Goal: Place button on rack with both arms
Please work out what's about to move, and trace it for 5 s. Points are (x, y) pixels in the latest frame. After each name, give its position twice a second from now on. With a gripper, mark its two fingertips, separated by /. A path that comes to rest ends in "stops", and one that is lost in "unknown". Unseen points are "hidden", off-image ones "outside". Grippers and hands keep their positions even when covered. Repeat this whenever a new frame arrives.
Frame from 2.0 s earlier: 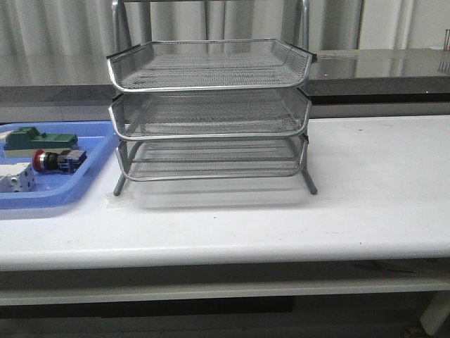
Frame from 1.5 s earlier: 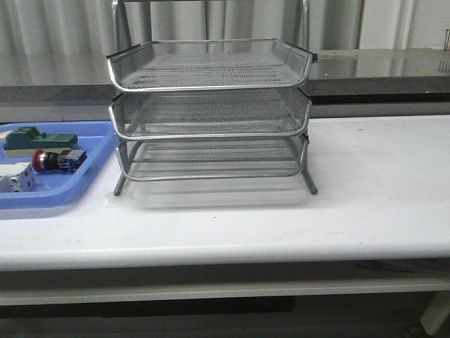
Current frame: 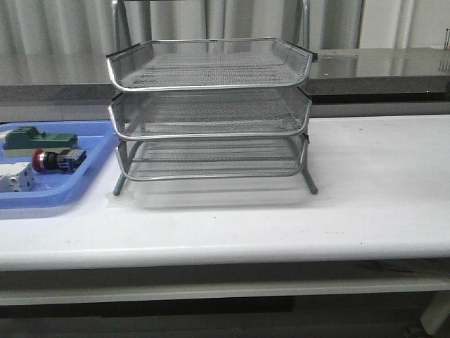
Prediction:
silver mesh sliding tray: (210, 114) (210, 114) (210, 114) (210, 114) (209, 113) (208, 112) (205, 123) (202, 137) stops
right gripper: outside (371, 84)/(406, 116) (317, 101)/(343, 131) (287, 114)/(309, 140) (281, 120)/(293, 136) (283, 125)/(290, 134) (287, 144)/(295, 155) (300, 170)/(309, 184) (319, 175)/(349, 196) (338, 179)/(389, 207) outside

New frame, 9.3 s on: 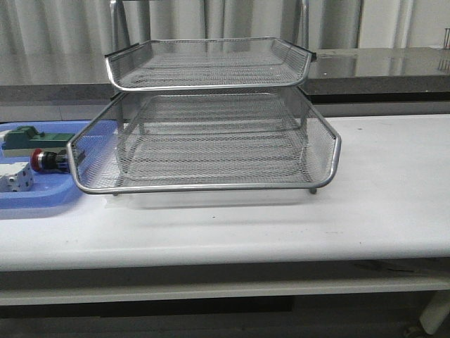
red-capped push button switch: (59, 161) (59, 161) (59, 161) (59, 161) (59, 161) (59, 161) (59, 161) (59, 161) (59, 161) (58, 159) (53, 143)
left gripper: outside outside outside (22, 118)/(33, 114) (34, 148)/(43, 142) (45, 150)/(53, 144) (54, 159)/(61, 153) (58, 175)/(63, 166) (59, 177)/(64, 169) (59, 174)/(63, 167) (55, 156)/(60, 151)

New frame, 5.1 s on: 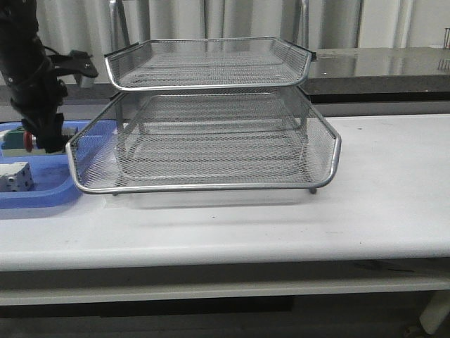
red-capped push button switch: (51, 139) (27, 83) (22, 7) (102, 34) (182, 61) (202, 93) (207, 126) (209, 140) (209, 146) stops
left gripper: (53, 152)/(59, 147) (29, 96)/(37, 92) (19, 22)/(32, 17) (100, 50)/(111, 45) (180, 78)/(190, 73) (201, 109)/(209, 104) (208, 141)/(214, 135) (211, 154)/(216, 146) (208, 118)/(219, 110) outside outside

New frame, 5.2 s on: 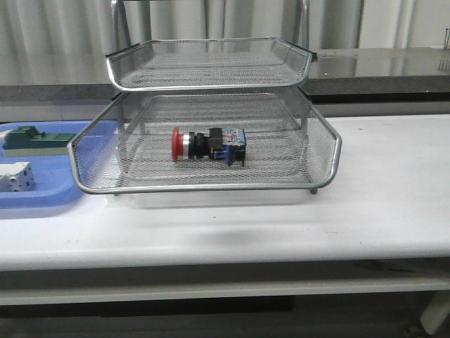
right gripper: outside outside outside outside outside outside outside outside outside (259, 224)/(268, 237) (235, 230)/(242, 242)

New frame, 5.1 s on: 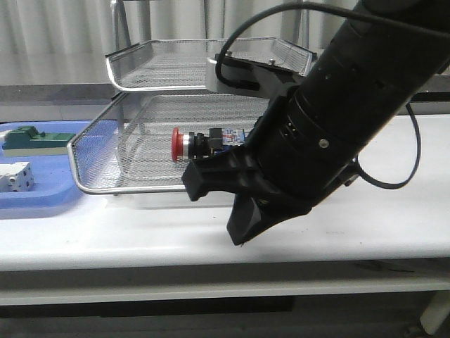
red-capped push button switch: (209, 146) (207, 134) (211, 115) stops
silver mesh sliding tray: (204, 139) (206, 130) (209, 116) stops
right gripper: (230, 231)/(237, 244) (206, 196)/(212, 207) (219, 165)/(224, 173) (220, 151)/(225, 159) outside outside outside outside outside outside outside

